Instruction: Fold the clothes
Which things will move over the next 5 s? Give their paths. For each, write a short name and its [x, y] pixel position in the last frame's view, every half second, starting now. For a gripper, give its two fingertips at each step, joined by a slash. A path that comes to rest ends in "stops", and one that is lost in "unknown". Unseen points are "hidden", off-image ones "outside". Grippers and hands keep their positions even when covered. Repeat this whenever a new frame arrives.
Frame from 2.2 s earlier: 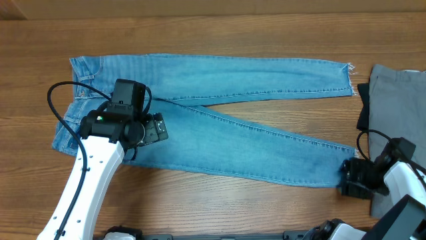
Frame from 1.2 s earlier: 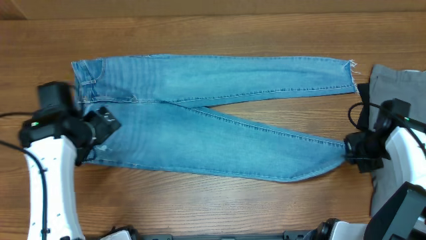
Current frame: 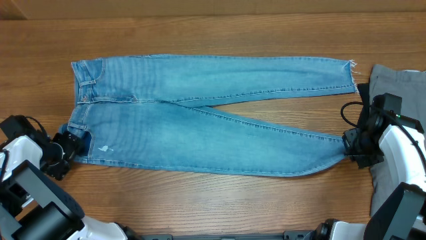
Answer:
blue jeans: [198, 113] [198, 113] [198, 113] [201, 112] [199, 116] [205, 109] [211, 103] [209, 96] [196, 89] [190, 87] [188, 84]
robot's left gripper: [69, 168]/[83, 145] [67, 163]/[79, 144] [77, 150]/[77, 150] [81, 143]/[81, 142] [75, 164]/[75, 164] [68, 152]/[68, 151] [63, 130]/[63, 129] [54, 121]/[55, 120] [45, 99]/[45, 98] [49, 95]/[49, 95] [48, 79]/[48, 78]
robot's right gripper: [350, 153]/[351, 155] [350, 154]/[351, 155] [350, 154]/[351, 154] [351, 154]/[351, 154] [361, 152]/[361, 152] [377, 130]/[377, 130] [373, 110]/[373, 110] [378, 84]/[378, 84] [368, 70]/[368, 70] [359, 68]/[359, 68] [354, 70]/[354, 70]

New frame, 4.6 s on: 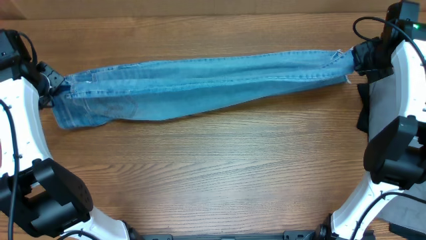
robot's left gripper: [48, 91]/[49, 91] [48, 78]/[49, 78] [47, 82]/[47, 81] [50, 83]/[50, 83] [33, 81]/[52, 66] [20, 45]/[24, 41] [67, 79]/[67, 79] [70, 103]/[97, 82] stops
robot's right gripper: [357, 69]/[357, 69] [353, 71]/[353, 71] [347, 78]/[347, 78] [340, 76]/[340, 76] [340, 44]/[345, 61] [326, 42]/[337, 58] [305, 63]/[321, 73] [287, 62]/[302, 66] [270, 67]/[292, 54] [258, 69]/[265, 48] [256, 77]/[261, 61]

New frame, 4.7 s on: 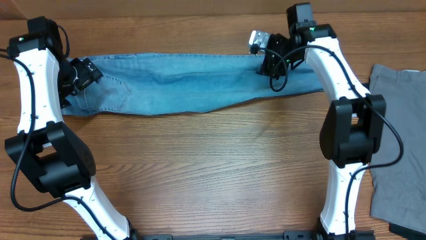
robot's right gripper: [257, 72]/[263, 53] [256, 75]/[261, 61] [256, 75]/[260, 61] [257, 75]/[260, 63] [257, 78]/[260, 67] [257, 77]/[260, 67] [257, 73]/[259, 66] [257, 75]/[260, 67] [258, 75]/[260, 69] [259, 72]/[259, 72] [263, 53]/[263, 53]

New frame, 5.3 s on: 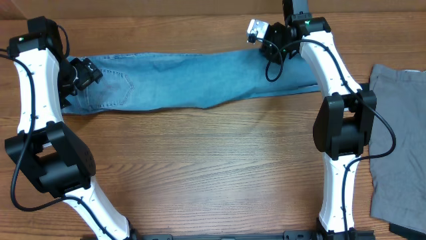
robot's right gripper: [262, 48]/[262, 48] [259, 54]/[259, 54] [251, 57]/[266, 38] [277, 29]/[307, 25] [327, 57]/[344, 73] [291, 68]/[300, 80] [286, 70]/[295, 83] [288, 65]/[296, 78] [289, 70]/[295, 81] [291, 73]/[292, 76] [298, 75]/[299, 77]

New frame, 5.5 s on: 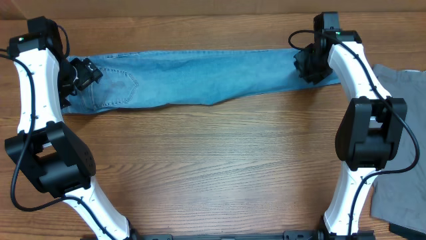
blue jeans: [190, 77] [190, 77] [190, 77] [190, 77] [190, 77] [190, 77] [189, 81] [187, 89] [186, 97] stops
robot's left gripper: [71, 104]/[97, 82] [71, 104]/[97, 82] [71, 104]/[97, 82] [71, 99]/[97, 78] [54, 105]/[66, 98] [30, 98]/[48, 87] [78, 109]/[78, 109] [70, 136]/[70, 136] [49, 131]/[61, 122] [41, 103]/[59, 93] [58, 122]/[73, 112]
robot's right gripper: [298, 66]/[304, 75] [293, 59]/[313, 78] [315, 68]/[338, 86] [334, 69]/[358, 89] stops

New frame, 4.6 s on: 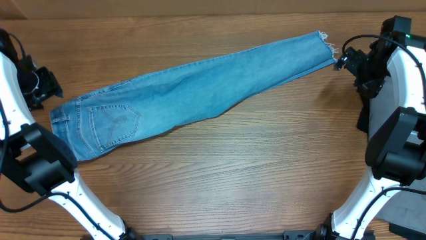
blue jeans: [186, 97] [185, 97] [185, 96] [184, 96] [184, 96] [184, 96] [183, 96] [172, 99] [166, 100] stops
robot's left gripper: [43, 107]/[62, 96] [58, 123]/[72, 113] [48, 124]/[64, 112] [51, 119]/[65, 110] [46, 126]/[62, 108] [40, 122]/[49, 101] [64, 109]/[64, 108] [45, 117]/[46, 116] [33, 139]/[47, 122] [6, 96]/[30, 75] [65, 121]/[65, 121]

